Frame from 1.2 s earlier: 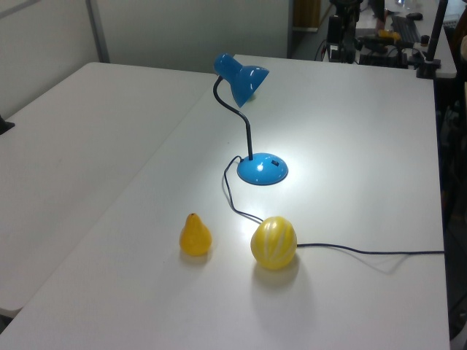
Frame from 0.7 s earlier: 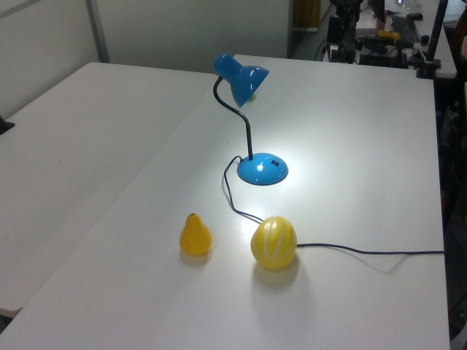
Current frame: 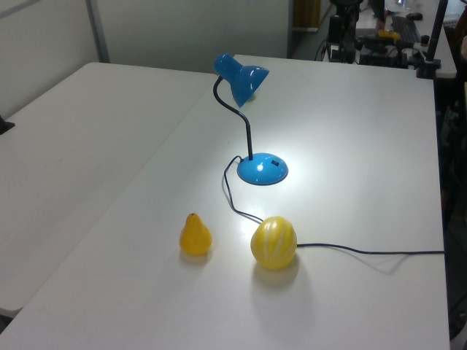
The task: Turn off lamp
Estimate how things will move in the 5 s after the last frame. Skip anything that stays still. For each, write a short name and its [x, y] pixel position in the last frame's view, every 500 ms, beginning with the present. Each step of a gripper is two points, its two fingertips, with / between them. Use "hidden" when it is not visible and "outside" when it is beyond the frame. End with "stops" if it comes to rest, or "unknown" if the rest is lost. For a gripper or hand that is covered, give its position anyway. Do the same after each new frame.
gripper: [348, 44]/[336, 58] [345, 49]/[339, 60] [342, 57]/[342, 57] [339, 61]/[339, 61] [325, 85]/[325, 85] [315, 115]/[315, 116] [297, 144]/[297, 144] [286, 159]/[285, 159] [281, 163]/[281, 163] stops

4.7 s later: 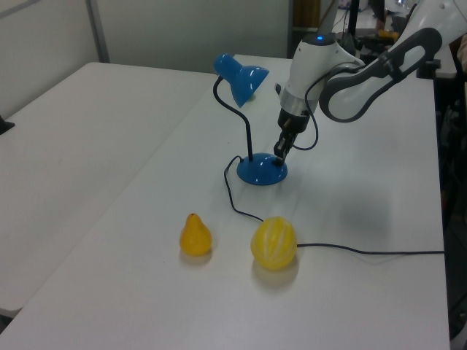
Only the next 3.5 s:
gripper: [279, 164]/[279, 164] [279, 164]/[279, 164] [293, 167]/[293, 167] [316, 128]/[316, 128] [324, 80]/[324, 81] [332, 64]/[330, 66] [338, 52]/[329, 66] [341, 45]/[332, 60]

